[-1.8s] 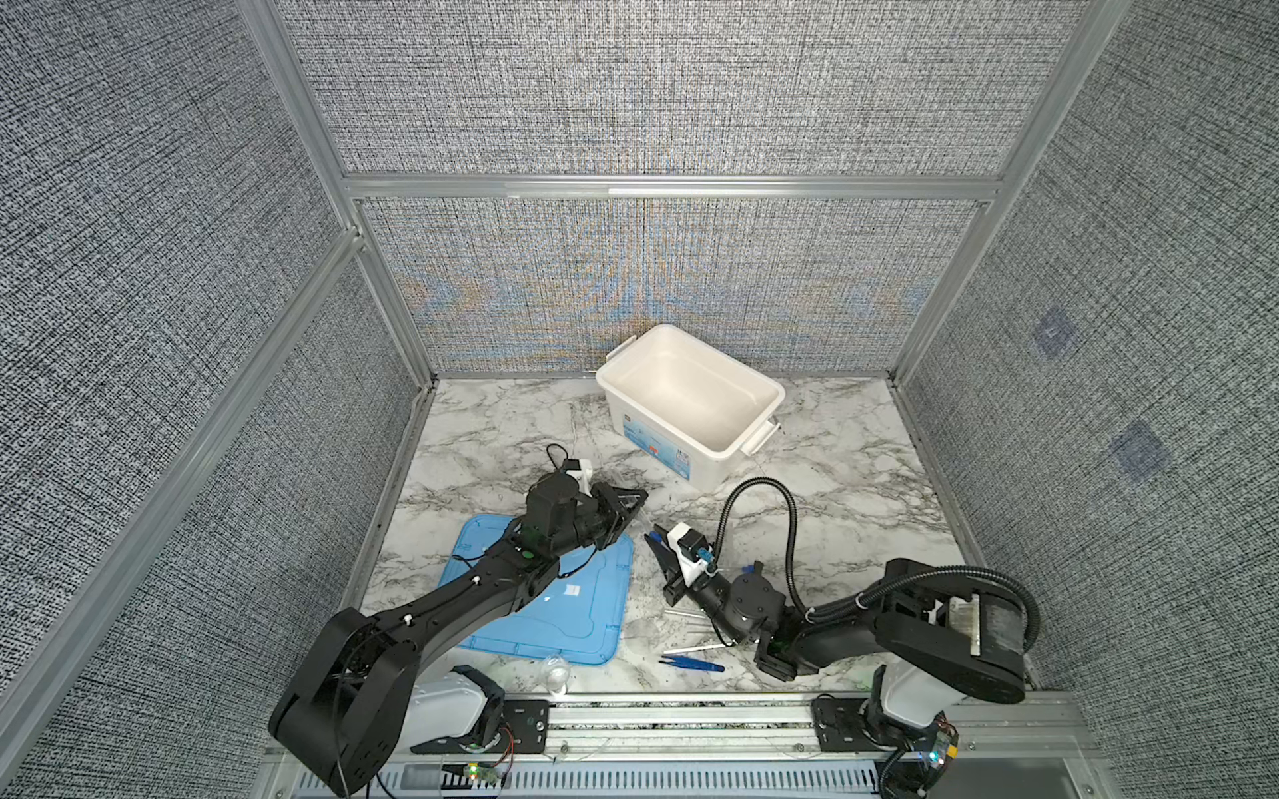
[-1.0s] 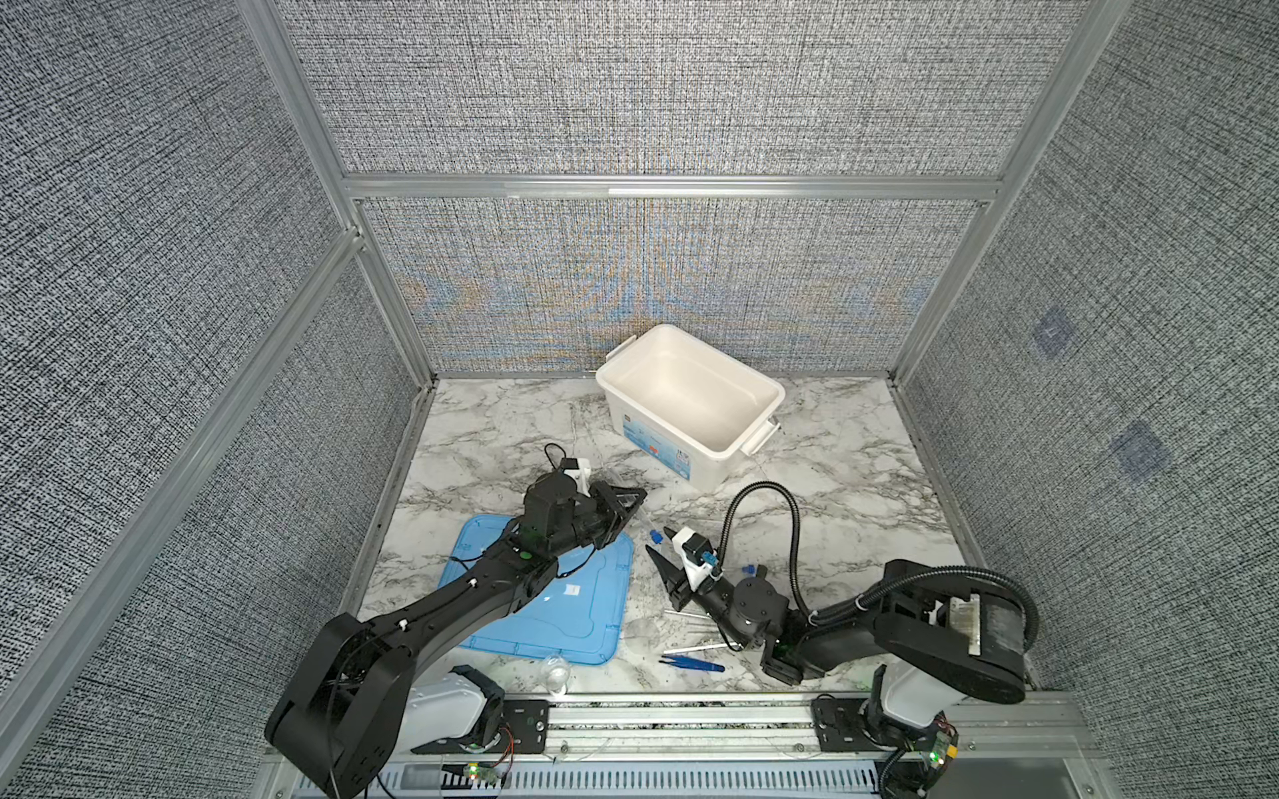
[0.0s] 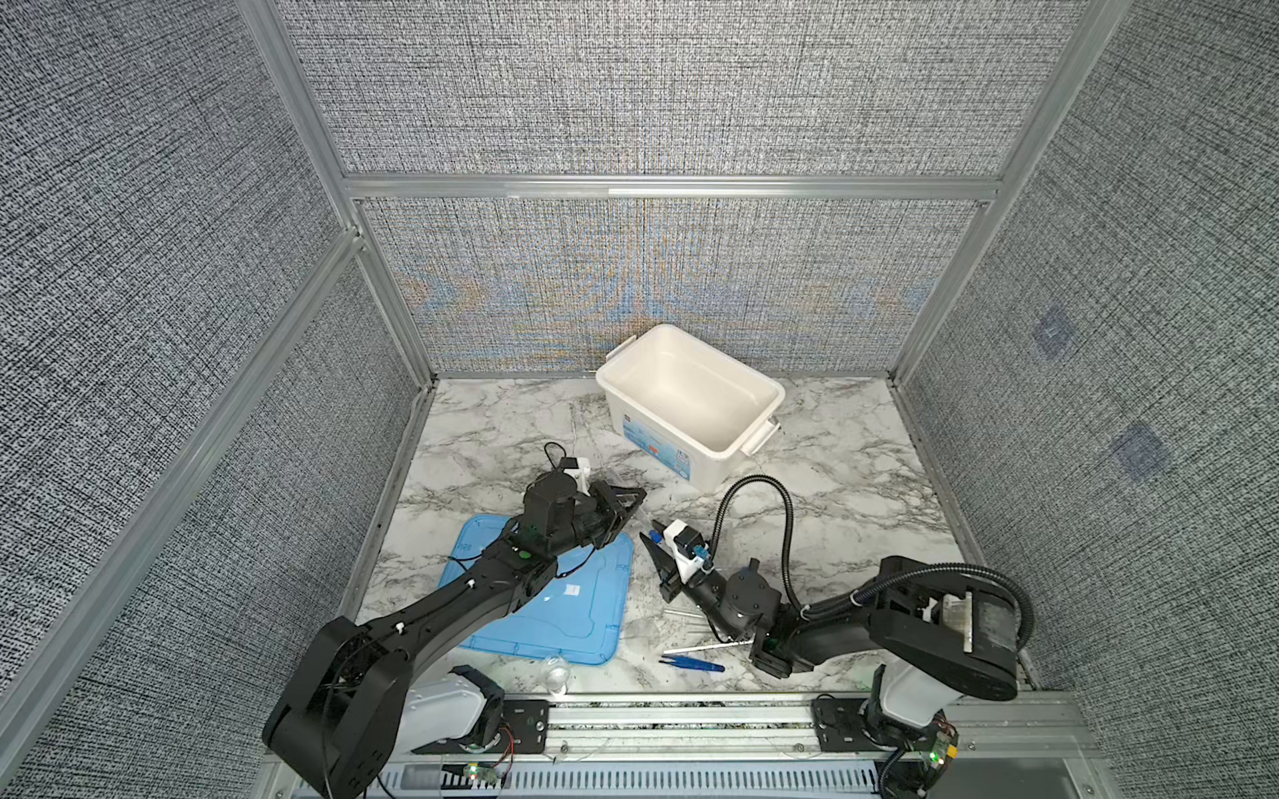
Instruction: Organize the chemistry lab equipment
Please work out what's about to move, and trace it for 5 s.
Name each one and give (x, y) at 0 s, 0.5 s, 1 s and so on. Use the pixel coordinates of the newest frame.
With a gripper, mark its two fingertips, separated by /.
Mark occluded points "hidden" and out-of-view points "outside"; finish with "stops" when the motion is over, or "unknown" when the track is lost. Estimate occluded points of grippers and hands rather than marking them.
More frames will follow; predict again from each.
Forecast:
blue-capped test tube: (646, 515) (646, 515) (648, 515) (666, 507) (688, 514) (689, 520) (682, 518) (678, 514) stops
robot's left gripper: (641, 498)/(644, 493) (641, 500)/(644, 495) (637, 505)/(646, 488) (607, 494)/(627, 470) (579, 486)/(604, 465) (550, 491)/(586, 482) (551, 500)/(589, 499) (560, 499)/(597, 500) stops
robot's right gripper: (643, 532)/(653, 524) (644, 530)/(651, 525) (646, 528)/(652, 523) (668, 503)/(673, 499) (691, 490)/(695, 487) (694, 502)/(697, 500) (684, 491)/(687, 489) stops

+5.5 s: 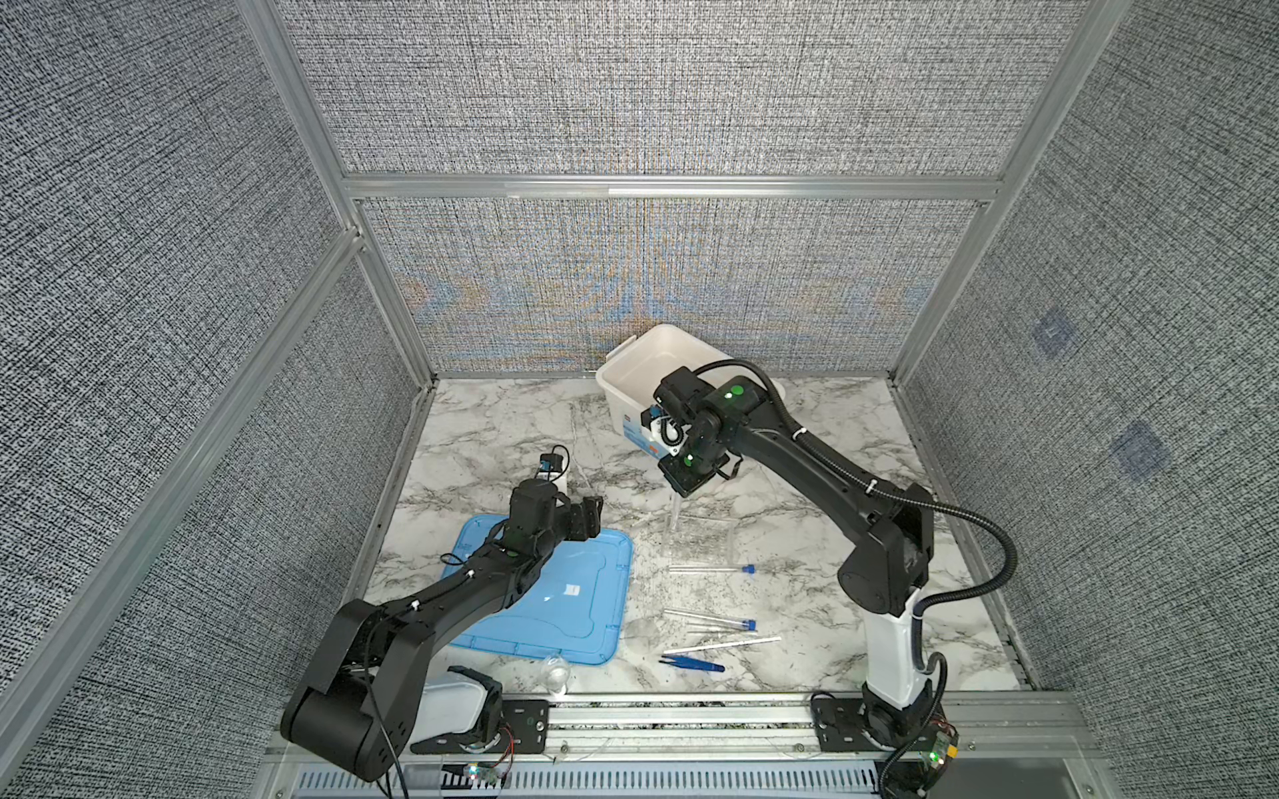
blue-capped test tube: (675, 509) (674, 515) (671, 527) stops
robot's left gripper: (565, 499)/(601, 500) (566, 500)/(602, 501) (566, 500)/(602, 501) (566, 498)/(602, 499) (566, 498)/(601, 499) (567, 498)/(603, 500) (565, 495)/(602, 500) (544, 485)/(584, 488) stops
robot's right gripper: (678, 485)/(680, 484) (675, 493)/(677, 491) (670, 502)/(674, 499) (667, 506)/(673, 501) (667, 501)/(682, 487) (711, 521)/(756, 493) (751, 597)/(794, 604) (756, 632)/(785, 644) (756, 599)/(775, 619) (755, 571)/(767, 592) (752, 565)/(760, 584)

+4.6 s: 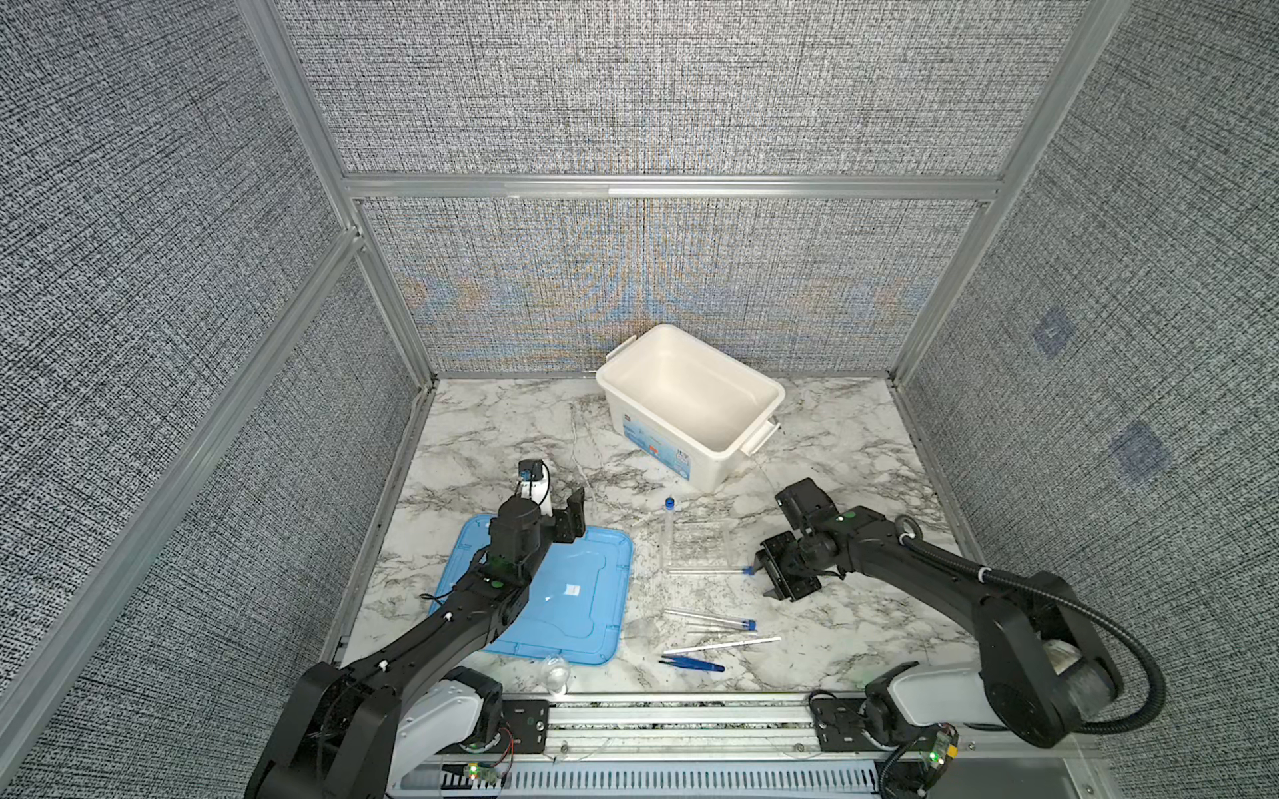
blue-capped test tube: (712, 569) (712, 569) (712, 570) (712, 572) (713, 575) (712, 573) (713, 580) (718, 579) (734, 556) (743, 529) (727, 516)
robot's right gripper: (754, 571)/(764, 591) (751, 563)/(759, 583) (746, 564)/(753, 581) (748, 568)/(753, 580) (761, 574)/(765, 583) (747, 568)/(756, 593) (748, 576)/(751, 585) (753, 573)/(754, 579) (776, 561)/(778, 567) (761, 490)/(767, 493) (725, 484)/(730, 484)

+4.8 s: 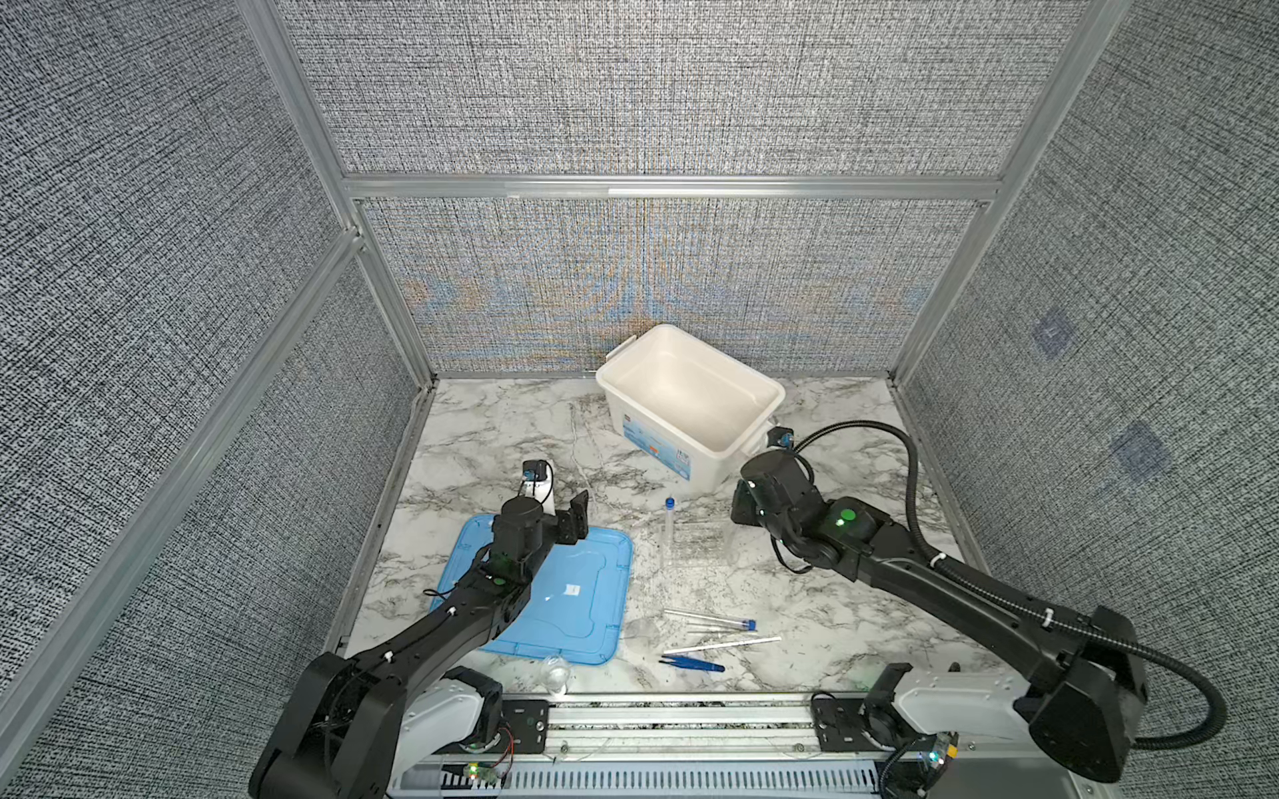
blue-capped test tube: (737, 519) (712, 512) (698, 511) (697, 517) (692, 529) stops
robot's left gripper: (547, 491)/(586, 493) (551, 492)/(589, 495) (550, 491)/(589, 494) (551, 491)/(589, 494) (550, 491)/(588, 494) (549, 491)/(588, 493) (550, 491)/(588, 494) (550, 491)/(589, 494) (557, 488)/(595, 492) (560, 487)/(597, 492) (569, 508)/(604, 510)
robot's right gripper: (744, 486)/(749, 487) (706, 481)/(711, 481) (696, 473)/(702, 471) (696, 482)/(701, 480) (691, 494)/(696, 492) (689, 503)/(695, 500) (689, 506)/(700, 500) (702, 506)/(724, 493) (717, 538)/(743, 521) (748, 596)/(778, 596) (742, 617)/(760, 624)

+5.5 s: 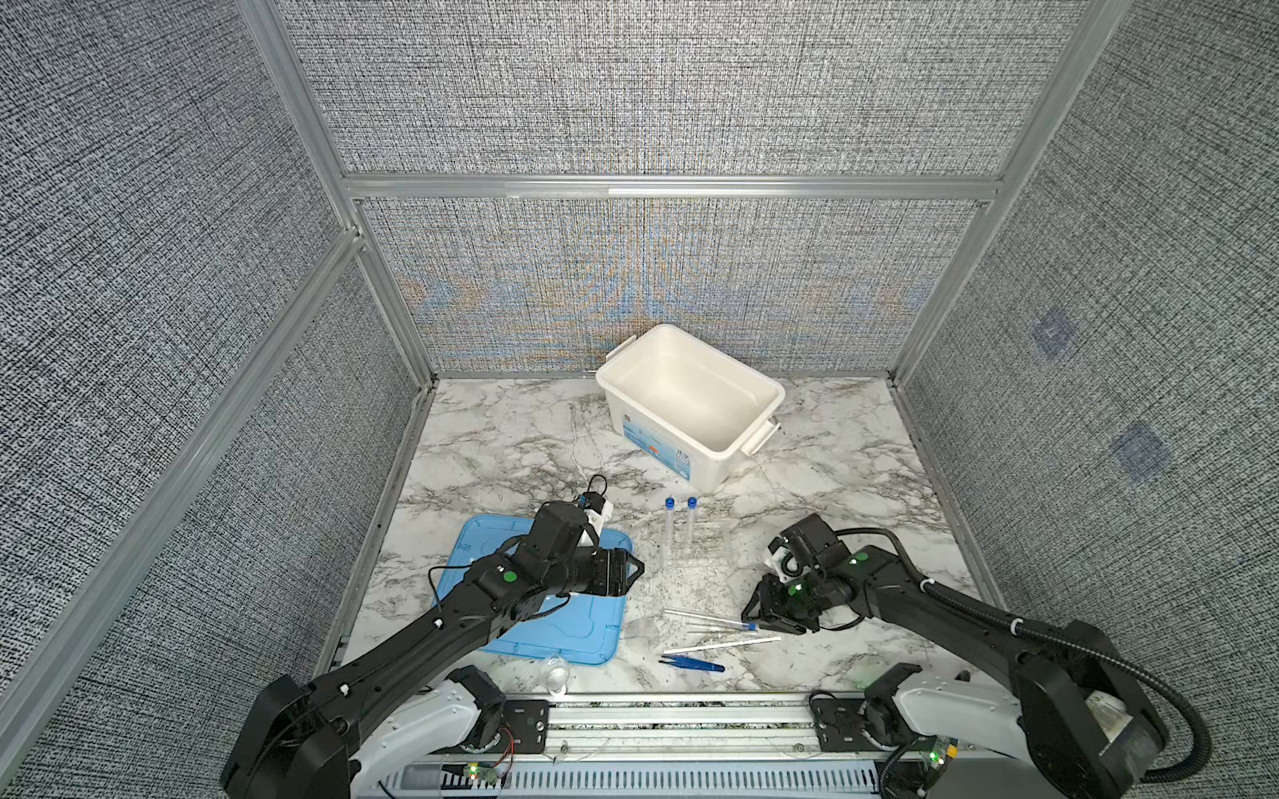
robot's left gripper: (613, 566)/(643, 569) (623, 588)/(654, 589) (614, 571)/(647, 573) (576, 548)/(614, 548) (561, 544)/(597, 538) (561, 543)/(598, 538) (562, 542)/(598, 537) (565, 536)/(601, 533) (574, 538)/(610, 534) (578, 542)/(612, 536) (584, 553)/(617, 545)
robot's right gripper: (742, 618)/(758, 624) (736, 614)/(749, 619) (731, 596)/(744, 600) (726, 588)/(737, 573) (744, 634)/(740, 612) (736, 620)/(734, 603) stops

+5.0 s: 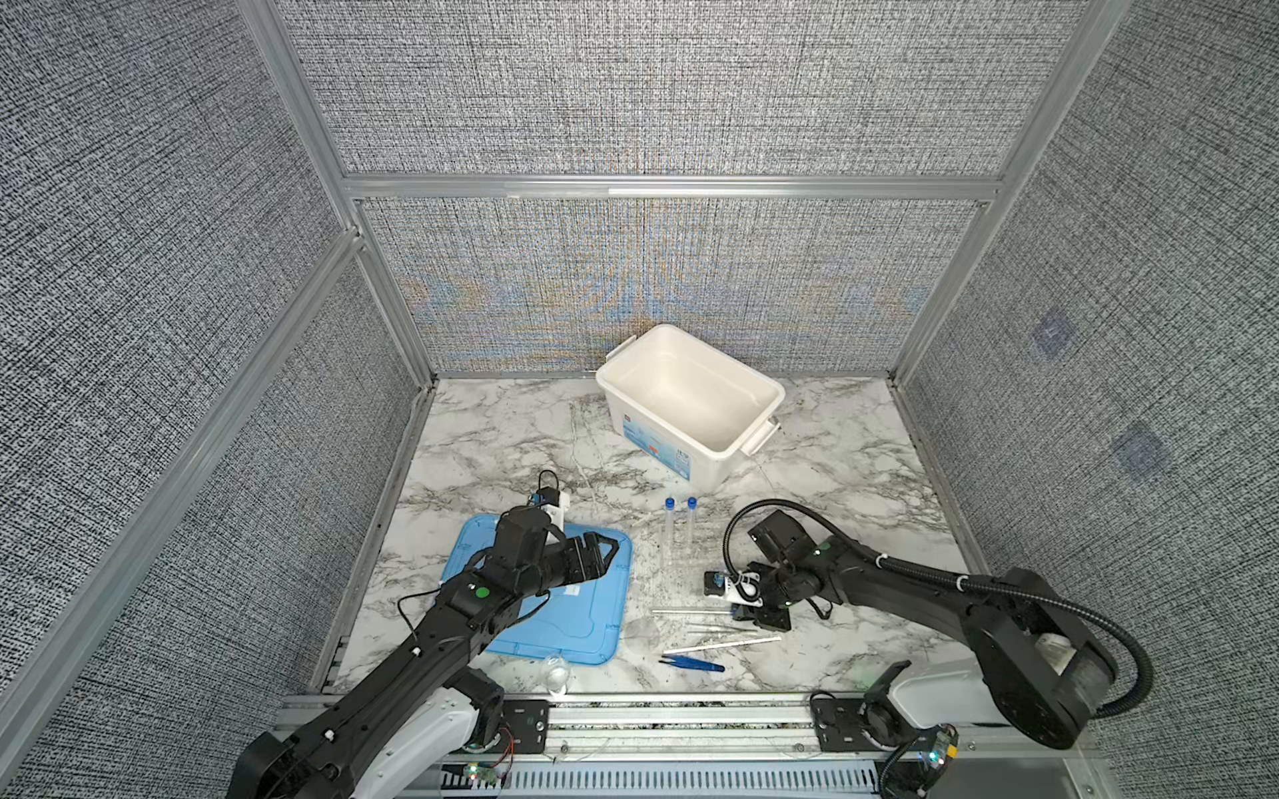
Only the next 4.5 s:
blue-capped test tube: (699, 609) (691, 595) (680, 562) (668, 543) (664, 541) (665, 543) (670, 543) (675, 541) stops
robot's left gripper: (584, 553)/(617, 545) (599, 561)/(630, 550) (623, 551)/(646, 535) (643, 541)/(658, 523) (650, 534)/(656, 524) (651, 532)/(655, 527) (655, 531)/(658, 527) (658, 524)/(660, 520) stops
robot's right gripper: (735, 619)/(735, 611) (726, 606)/(726, 599) (714, 575)/(715, 568) (697, 559)/(698, 553) (693, 559)/(694, 553) (694, 560)/(696, 552) (699, 567)/(703, 547) (703, 571)/(711, 542) (692, 550)/(698, 528) (695, 549)/(700, 530)

